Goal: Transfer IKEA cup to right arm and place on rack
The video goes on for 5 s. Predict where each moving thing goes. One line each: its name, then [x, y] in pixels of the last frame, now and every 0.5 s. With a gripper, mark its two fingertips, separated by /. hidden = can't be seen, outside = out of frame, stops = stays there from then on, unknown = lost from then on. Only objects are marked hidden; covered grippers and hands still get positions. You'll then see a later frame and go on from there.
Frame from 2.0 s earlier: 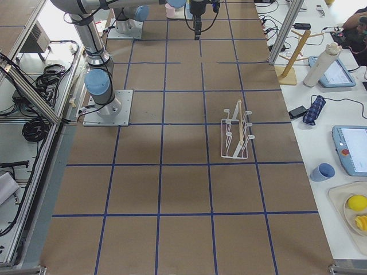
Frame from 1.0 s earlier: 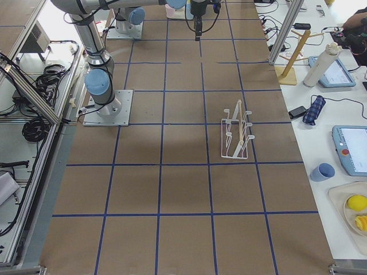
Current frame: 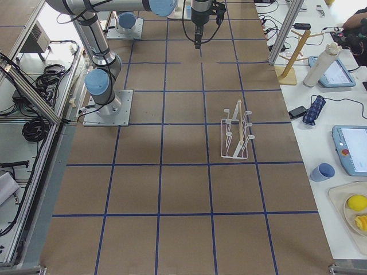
robot's left gripper: [192, 0]/outside [193, 10]/[193, 10] [190, 16]/[190, 15] [190, 20]/[190, 20] [190, 20]/[190, 19] [191, 21]/[192, 21] [192, 24]/[192, 24] stops
robot's right gripper: [200, 34]/[198, 48] [201, 36]/[195, 53] [199, 38]/[188, 56] [189, 43]/[174, 57] [188, 46]/[171, 56] [195, 42]/[177, 49] [197, 30]/[180, 38] [196, 22]/[179, 30] [199, 17]/[181, 25] stops

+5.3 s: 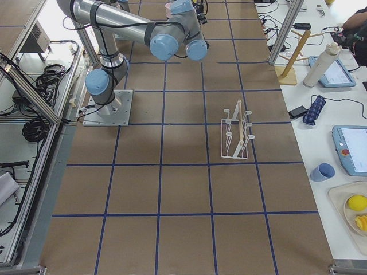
white cup: hidden hidden hidden hidden [207, 88] [214, 94] [223, 102] [228, 109] [223, 115] stops
robot's left gripper: [190, 26]/[190, 25] [190, 29]/[191, 21] [196, 28]/[199, 11] [196, 26]/[198, 15] [192, 23]/[193, 18] [195, 6]/[196, 8] outside outside outside outside outside
robot's right gripper: [196, 16]/[183, 22] [196, 16]/[184, 23] [197, 22]/[186, 31] [198, 49]/[189, 58] [209, 75]/[203, 86] [221, 91]/[219, 102] [228, 98]/[226, 108] [231, 100]/[230, 110] [231, 99]/[230, 112] [226, 81]/[225, 95] [210, 47]/[211, 60]

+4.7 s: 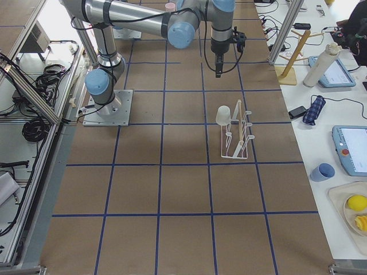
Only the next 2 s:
robot's right gripper: [219, 64]/[219, 78] [202, 36]/[204, 48] [197, 29]/[199, 41] stops

